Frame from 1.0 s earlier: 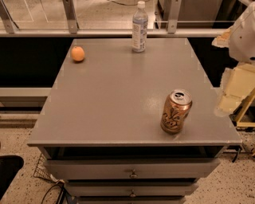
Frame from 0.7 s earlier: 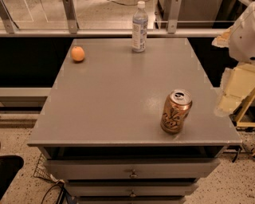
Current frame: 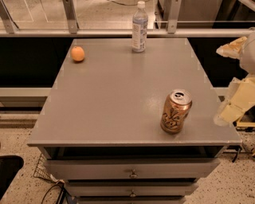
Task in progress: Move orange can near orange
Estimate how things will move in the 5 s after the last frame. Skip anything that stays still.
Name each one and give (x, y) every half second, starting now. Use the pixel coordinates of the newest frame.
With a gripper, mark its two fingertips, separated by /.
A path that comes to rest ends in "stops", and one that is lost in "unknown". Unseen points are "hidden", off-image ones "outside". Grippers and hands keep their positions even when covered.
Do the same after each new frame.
orange soda can: (176, 112) (176, 112) (176, 112) (176, 112) (176, 112) (176, 112) (176, 112) (176, 112) (176, 112) (173, 111) (167, 102)
robot gripper: (218, 121)/(218, 51) (217, 127)/(223, 60) (216, 132)/(228, 68) (210, 135)/(223, 76) (208, 135)/(221, 78) (193, 136)/(208, 83) (181, 137)/(197, 89) (175, 135)/(189, 93) (169, 124)/(181, 102) (166, 116)/(178, 101) (161, 107)/(172, 92)

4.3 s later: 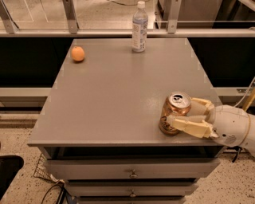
orange soda can: (175, 114) (169, 105) (164, 96) (152, 78) (123, 54) (102, 43) (101, 46) (99, 49) (102, 51) (105, 51) (104, 51)
robot gripper: (168, 120)/(180, 104) (163, 110)/(174, 95) (158, 101)/(168, 86) (145, 82)/(155, 67) (115, 56)/(125, 43) (94, 44)/(104, 32) (93, 46)/(101, 36) (92, 49)/(99, 40) (95, 50)/(101, 42) (99, 50)/(105, 42) (98, 51)/(104, 43)

